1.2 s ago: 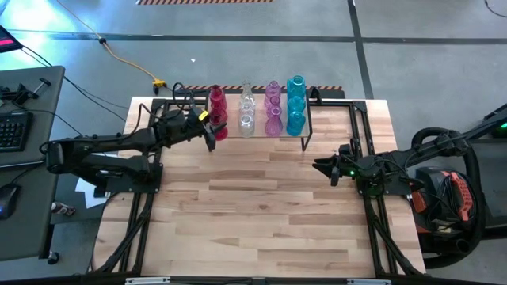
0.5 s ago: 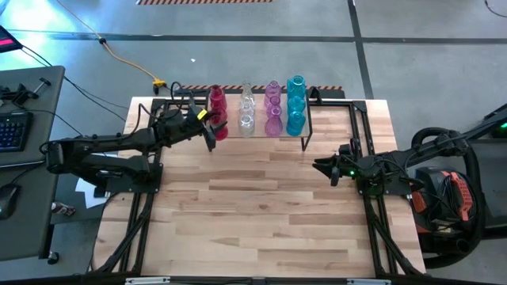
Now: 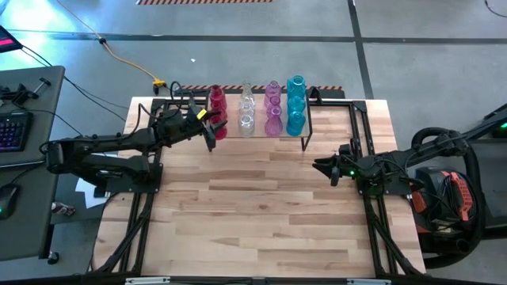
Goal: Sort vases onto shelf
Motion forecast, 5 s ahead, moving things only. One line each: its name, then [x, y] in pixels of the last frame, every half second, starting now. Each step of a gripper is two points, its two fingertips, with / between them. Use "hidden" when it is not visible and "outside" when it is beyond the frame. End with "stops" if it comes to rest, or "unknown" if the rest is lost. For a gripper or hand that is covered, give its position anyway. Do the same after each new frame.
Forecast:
robot's left gripper: [222, 112]/[228, 120] [222, 112]/[228, 120] [222, 110]/[228, 119] [220, 107]/[225, 117] [209, 123]/[212, 134] [214, 139]/[216, 149] [220, 141]/[222, 152] [220, 138]/[223, 148] [220, 138]/[223, 148] [199, 135]/[201, 145] [182, 133]/[184, 143]

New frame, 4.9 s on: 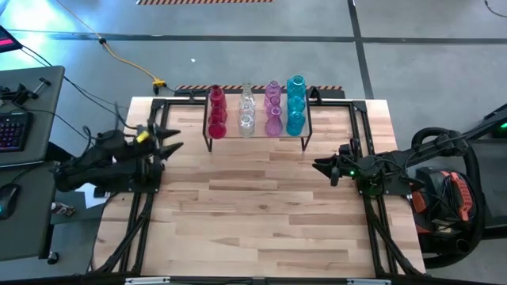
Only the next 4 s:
robot's left gripper: [181, 131]/[183, 142] [196, 141]/[197, 152] [201, 145]/[203, 155] stops

